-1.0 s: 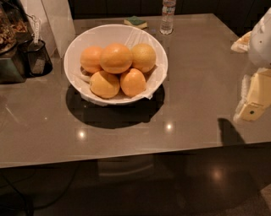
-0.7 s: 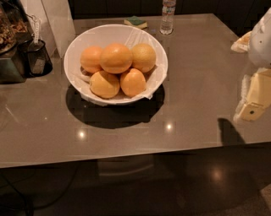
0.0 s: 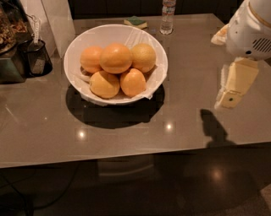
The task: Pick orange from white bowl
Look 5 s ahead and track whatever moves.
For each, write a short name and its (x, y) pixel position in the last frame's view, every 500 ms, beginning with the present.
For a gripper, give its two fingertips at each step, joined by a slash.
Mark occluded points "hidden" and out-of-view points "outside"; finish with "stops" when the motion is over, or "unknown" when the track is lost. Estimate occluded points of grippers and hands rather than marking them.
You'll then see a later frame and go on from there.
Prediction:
robot gripper: (218, 108)/(213, 41) (211, 103)/(204, 37) (191, 89)/(177, 22) (167, 82)/(150, 23) (157, 77)/(138, 21) (148, 76)/(131, 25) (139, 75)/(123, 29) (131, 75)/(116, 34) (124, 78)/(111, 43) (120, 75)/(113, 45) (119, 74)/(113, 46)

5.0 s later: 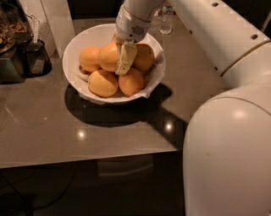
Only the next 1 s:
large orange: (114, 57) (115, 54) (119, 47)
robot gripper: (119, 74)/(113, 46) (121, 73)/(115, 42) (127, 69)/(119, 32)

